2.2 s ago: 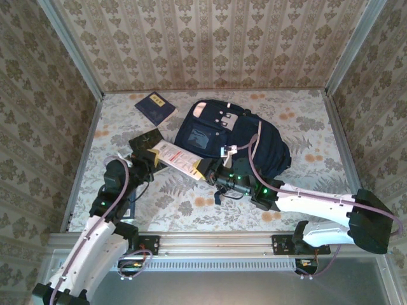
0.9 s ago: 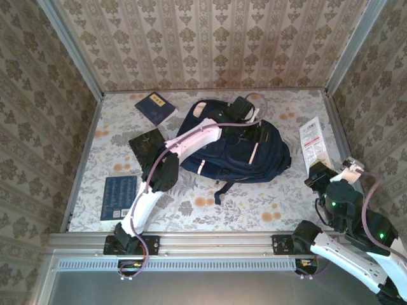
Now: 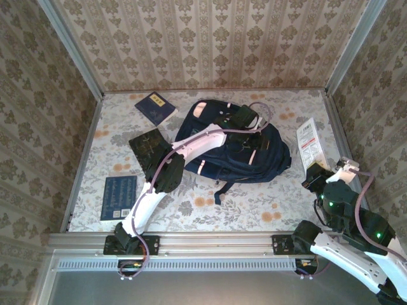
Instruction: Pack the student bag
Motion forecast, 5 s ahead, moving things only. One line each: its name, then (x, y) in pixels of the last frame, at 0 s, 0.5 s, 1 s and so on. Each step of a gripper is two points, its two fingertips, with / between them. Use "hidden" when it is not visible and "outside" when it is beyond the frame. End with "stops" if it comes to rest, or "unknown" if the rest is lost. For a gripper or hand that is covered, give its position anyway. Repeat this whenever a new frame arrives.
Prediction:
navy backpack: (231, 143) (233, 143) (231, 140) (229, 136) (228, 133) (227, 133) (228, 133) (233, 135) (238, 148) stops
white book with red print: (312, 147) (307, 146) (300, 141) (294, 136) (289, 132) hidden hidden hidden hidden hidden hidden
robot's left gripper: (259, 146)/(266, 147) (261, 147)/(261, 147) (250, 123)/(250, 123) (238, 107)/(238, 107) (234, 105)/(234, 105) (234, 104)/(234, 104) (241, 99)/(241, 99) (249, 106)/(249, 106) (248, 127)/(257, 126) (144, 140)/(157, 130) (137, 159)/(146, 148)
robot's right gripper: (314, 162)/(315, 162) (309, 161)/(310, 162) (326, 156)/(327, 157) (322, 153)/(323, 154) (295, 139)/(295, 139) (257, 135)/(257, 136) (225, 126)/(233, 135) (268, 136)/(283, 148) (291, 151)/(308, 164) (246, 156)/(268, 157) (162, 150)/(181, 145)

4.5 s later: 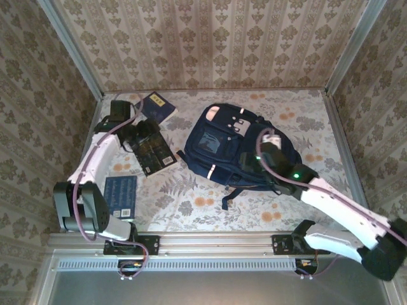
navy backpack: (240, 148) (240, 148) (240, 148) (242, 148) (244, 148) (244, 148) (248, 149) (254, 149) stops
black book: (153, 152) (154, 152) (154, 152) (158, 149) (162, 144) (162, 144) (163, 146) (167, 140) (192, 143) (196, 150) (204, 153)
robot's left gripper: (145, 139)/(158, 130) (137, 159)/(146, 148) (134, 159)/(142, 148) (142, 150)/(147, 141) (153, 140)/(157, 132) (153, 144)/(158, 134) (152, 144)/(153, 143) (156, 137)/(157, 136) (180, 141)/(181, 140) (178, 149)/(184, 145) (186, 156)/(193, 150)
robot's right gripper: (247, 156)/(269, 157) (163, 150)/(182, 145) (158, 151)/(175, 148) (160, 154)/(176, 151) (161, 153)/(177, 152) (161, 153)/(177, 152) (165, 153)/(181, 152) (187, 131)/(206, 136) (190, 143)/(202, 149) (201, 153)/(202, 153) (204, 160)/(205, 161)

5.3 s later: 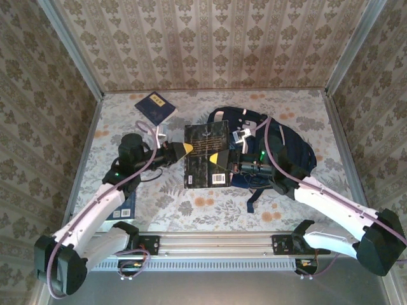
navy backpack: (254, 149) (254, 149) (254, 149) (254, 149) (251, 150) (240, 151) (231, 152) (231, 152) (231, 152) (230, 150) (228, 143)
black book: (207, 154) (205, 154) (220, 148) (244, 143) (292, 142) (287, 146) (293, 148) (307, 152) (307, 153) (302, 154) (291, 156)
robot's left gripper: (191, 149)/(191, 148) (185, 149)/(185, 148) (186, 148)/(186, 148) (193, 145)/(203, 139) (196, 153)/(214, 151) (196, 156)/(205, 152) (190, 125)/(206, 125) (242, 154)/(254, 159) (251, 165)/(260, 168) (249, 161)/(249, 161) (226, 110)/(227, 110)
robot's right gripper: (210, 159)/(212, 160) (212, 157)/(216, 162) (211, 158)/(214, 162) (257, 152)/(258, 153) (292, 160)/(294, 161) (284, 163)/(287, 164) (294, 160)/(297, 161) (306, 166)/(309, 168) (306, 167)/(309, 168) (301, 167)/(305, 168) (292, 171)/(295, 172)

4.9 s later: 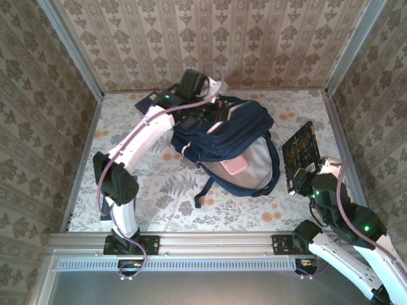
navy backpack: (228, 144) (227, 143) (223, 139) (223, 138) (223, 138) (223, 137) (223, 136) (216, 130) (223, 139) (226, 144) (227, 146)
black book: (301, 157) (251, 153) (248, 142) (243, 139) (238, 135) (235, 131) hidden hidden hidden hidden hidden
pink case: (232, 160) (232, 159) (231, 156) (231, 155) (231, 155) (231, 155) (230, 154) (226, 148) (237, 156) hidden hidden
robot's left gripper: (230, 117)/(230, 117) (228, 111)/(228, 111) (225, 108)/(225, 108) (222, 104)/(223, 104) (222, 104)/(222, 104) (221, 103)/(221, 103) (223, 101)/(223, 101) (218, 95)/(218, 95) (235, 107)/(235, 107) (251, 125)/(253, 125) (227, 109)/(238, 109)
robot's right gripper: (300, 170)/(304, 171) (256, 162)/(258, 163) (252, 149)/(255, 151) (254, 151)/(255, 153) (248, 142)/(249, 145) (250, 138)/(251, 140) (226, 134)/(227, 137) (211, 117)/(222, 131) (254, 136)/(270, 148) (282, 141)/(304, 151) (279, 129)/(303, 136)

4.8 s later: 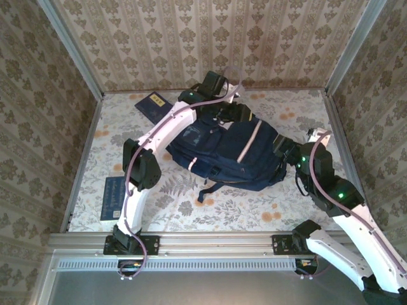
navy book with yellow label: (156, 109) (156, 109) (156, 109) (156, 109) (155, 112) (152, 121) (151, 134) (151, 136) (148, 139) (144, 143) (153, 155)
robot's left gripper: (243, 119)/(251, 119) (153, 74)/(171, 69) (155, 109)/(168, 106) (150, 115)/(163, 112) (146, 120)/(164, 119) (140, 131)/(156, 131) (138, 152)/(153, 150) (147, 129)/(166, 129) (153, 141)/(163, 141) (156, 144)/(157, 144) (157, 147)/(157, 147)
robot's right gripper: (282, 137)/(305, 145) (263, 129)/(285, 133) (245, 131)/(266, 133) (245, 133)/(266, 134) (249, 132)/(269, 134) (250, 132)/(270, 134) (254, 133)/(273, 135) (253, 135)/(271, 137) (254, 137)/(273, 139) (254, 139)/(270, 140) (219, 162)/(234, 162)

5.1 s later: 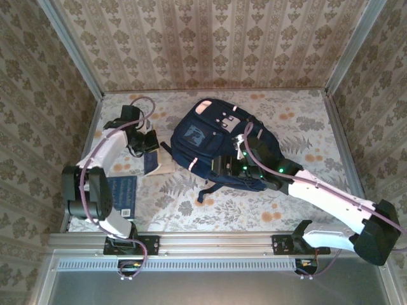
navy book with yellow label: (156, 158) (162, 158) (166, 189) (169, 214) (167, 217) (162, 215) (157, 213) (156, 213) (156, 209) (158, 204) (165, 192)
robot's left gripper: (157, 148)/(157, 148) (152, 152)/(152, 152) (157, 169)/(157, 169) (161, 172)/(165, 173) (146, 197)/(160, 190) (136, 189)/(148, 178) (136, 197)/(148, 185) (139, 201)/(150, 189) (140, 203)/(150, 191) (140, 200)/(149, 189) (137, 189)/(148, 177)
robot's right gripper: (214, 164)/(229, 164) (202, 170)/(217, 170) (199, 161)/(218, 159) (194, 160)/(211, 165) (186, 210)/(197, 204) (175, 223)/(181, 219) (176, 185)/(184, 183) (171, 206)/(181, 206) (162, 198)/(171, 200) (164, 195)/(166, 195) (172, 173)/(173, 174)

